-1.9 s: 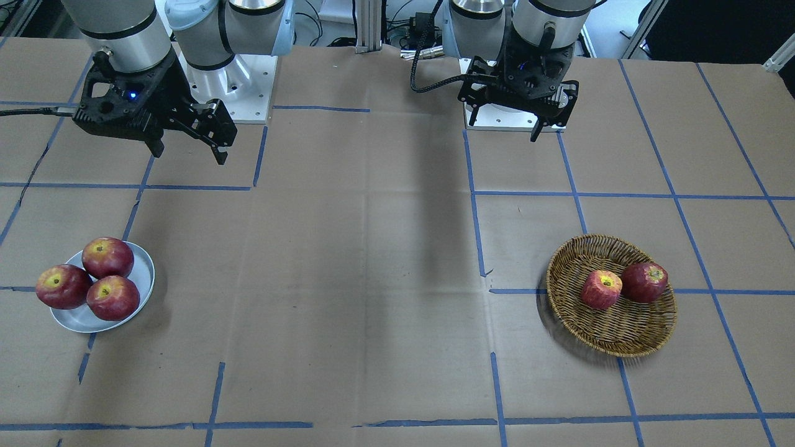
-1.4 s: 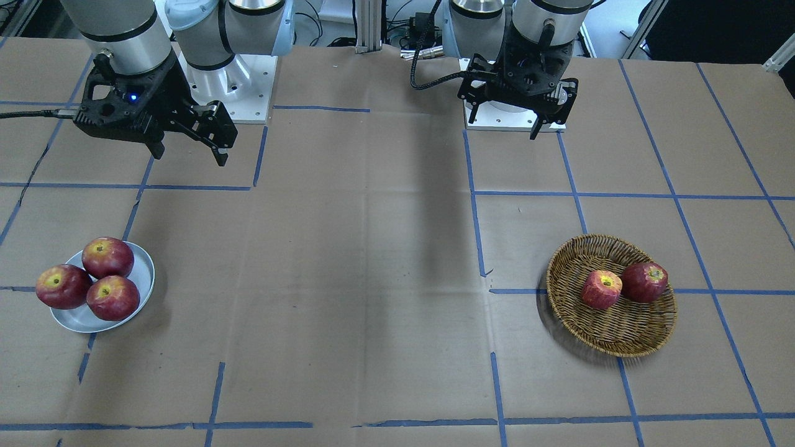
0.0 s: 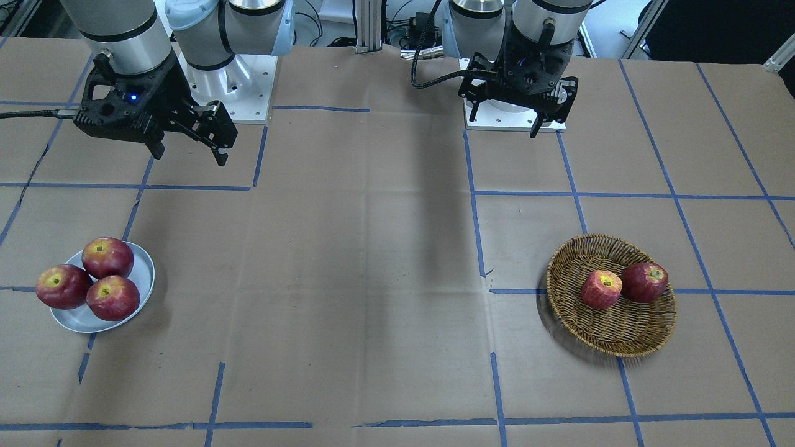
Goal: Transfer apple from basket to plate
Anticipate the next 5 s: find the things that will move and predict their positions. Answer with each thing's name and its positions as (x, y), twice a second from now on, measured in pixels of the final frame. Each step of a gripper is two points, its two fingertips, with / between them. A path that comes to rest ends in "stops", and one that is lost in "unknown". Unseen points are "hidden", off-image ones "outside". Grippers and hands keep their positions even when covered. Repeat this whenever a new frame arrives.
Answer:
red-yellow apple: (601, 289) (601, 289) (601, 289) (601, 289) (601, 289) (601, 289) (601, 289) (601, 289) (601, 289) (601, 289) (550, 288)
robot's left gripper: (530, 134)/(475, 119) (563, 143)/(510, 124) (628, 161)/(578, 139) (647, 169)/(600, 149) (642, 174)/(598, 154) (634, 228)/(593, 207) (634, 267)/(591, 244) (630, 289)/(588, 266) (623, 299)/(583, 276) (613, 301)/(579, 281) (604, 302)/(581, 288)

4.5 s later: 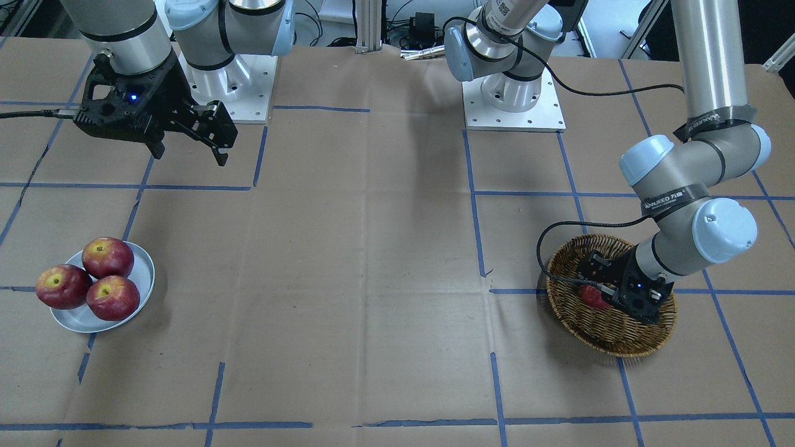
red-yellow apple: (601, 289) (546, 288) (492, 287) (448, 286) (414, 283) (380, 281) (363, 279) stops
robot's left gripper: (612, 301)/(579, 282) (604, 302)/(580, 288) (532, 300)/(504, 288) (437, 285)/(409, 278) (388, 285)/(362, 278) (378, 286)/(353, 280) (378, 285)/(349, 278) (385, 284)/(341, 273) (428, 243)/(373, 233) (528, 147)/(465, 131) (564, 143)/(501, 130)
robot's right gripper: (221, 161)/(163, 154) (222, 161)/(163, 155) (222, 161)/(163, 155) (221, 162)/(163, 155) (221, 162)/(163, 155) (221, 162)/(163, 155) (221, 162)/(163, 155) (221, 162)/(163, 155) (221, 162)/(163, 155) (222, 167)/(163, 160) (273, 197)/(215, 191)

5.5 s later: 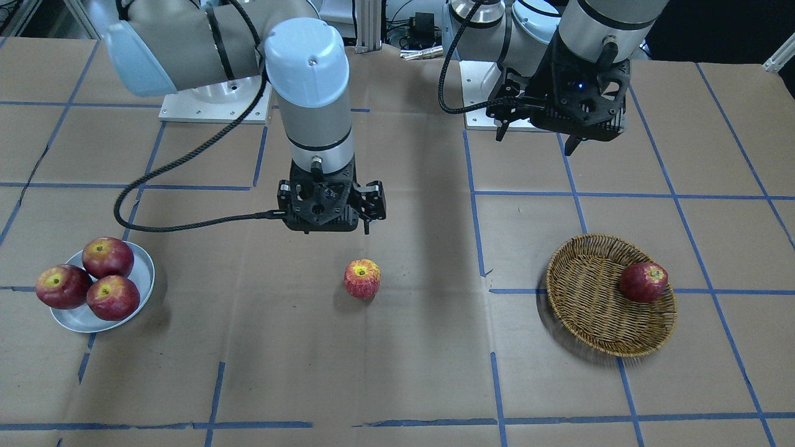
red-yellow apple: (363, 279) hidden hidden hidden hidden hidden (139, 251) (120, 255) (92, 262) (70, 267) (74, 267)
robot's right gripper: (362, 227)/(307, 226) (383, 245)/(333, 246) (383, 270)/(337, 271) (380, 284)/(337, 284) (374, 286)/(345, 287) (358, 279)/(329, 279) (228, 256)/(192, 258) (88, 253)/(50, 259) (79, 265)/(45, 271) (91, 273)/(59, 279) (90, 275)/(57, 281)

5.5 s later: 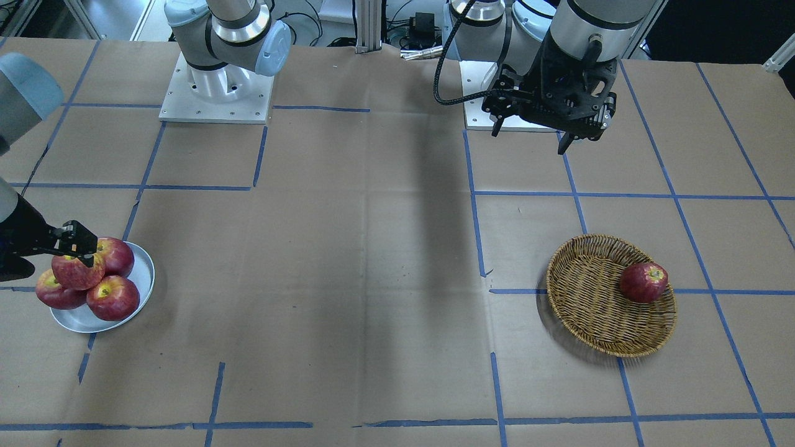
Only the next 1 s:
robot's right gripper: (90, 264)/(31, 273) (123, 227)/(59, 232) (208, 167)/(145, 166)

